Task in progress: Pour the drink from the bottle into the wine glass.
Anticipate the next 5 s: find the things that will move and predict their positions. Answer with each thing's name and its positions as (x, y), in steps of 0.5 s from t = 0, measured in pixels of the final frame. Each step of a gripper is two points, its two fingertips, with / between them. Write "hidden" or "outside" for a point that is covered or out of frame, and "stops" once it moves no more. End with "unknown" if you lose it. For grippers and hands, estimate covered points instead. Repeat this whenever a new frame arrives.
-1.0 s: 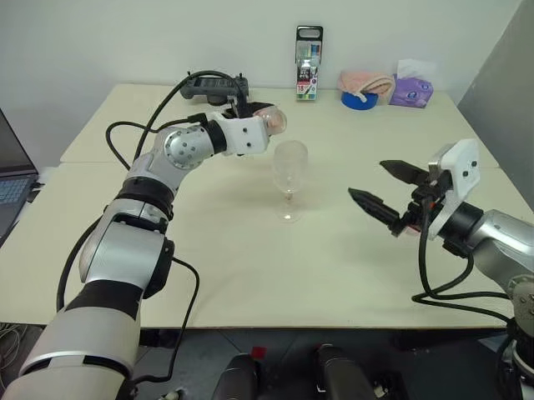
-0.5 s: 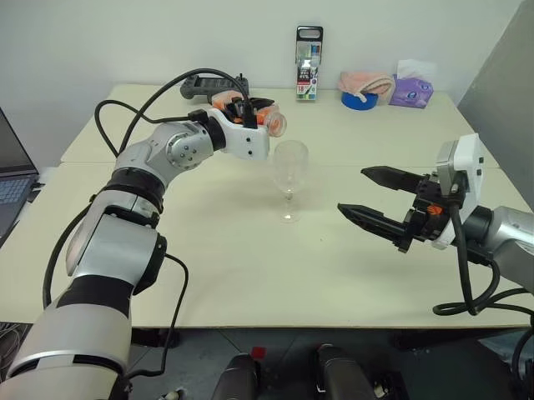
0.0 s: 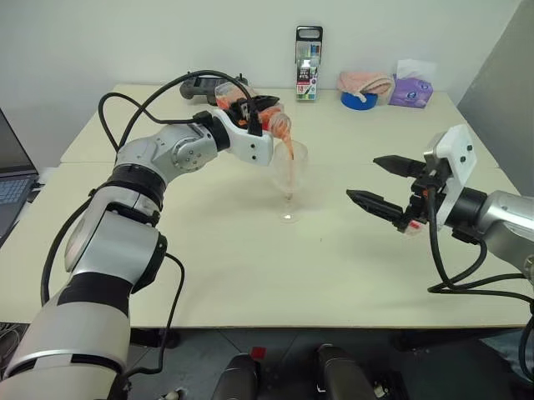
clear bottle of orange drink: (249, 106) (249, 102) (249, 100) (248, 105) (247, 109) (204, 133) (181, 158) (184, 166) (185, 172) stops
left gripper: (279, 98)/(257, 126) (281, 96)/(258, 124) (280, 93)/(257, 122) (276, 89)/(252, 117) (271, 84)/(248, 112) (216, 109)/(189, 124) (191, 139)/(157, 143) (200, 156)/(161, 156) (200, 168)/(156, 163) (189, 167)/(151, 156) (189, 161)/(155, 141)
right gripper: (373, 160)/(346, 191) (366, 162)/(340, 194) (359, 166)/(334, 198) (353, 164)/(328, 198) (347, 162)/(323, 197) (330, 153)/(309, 193) (314, 152)/(296, 196) (311, 152)/(294, 196) (311, 150)/(295, 194) (321, 136)/(304, 177) (338, 126)/(320, 163)

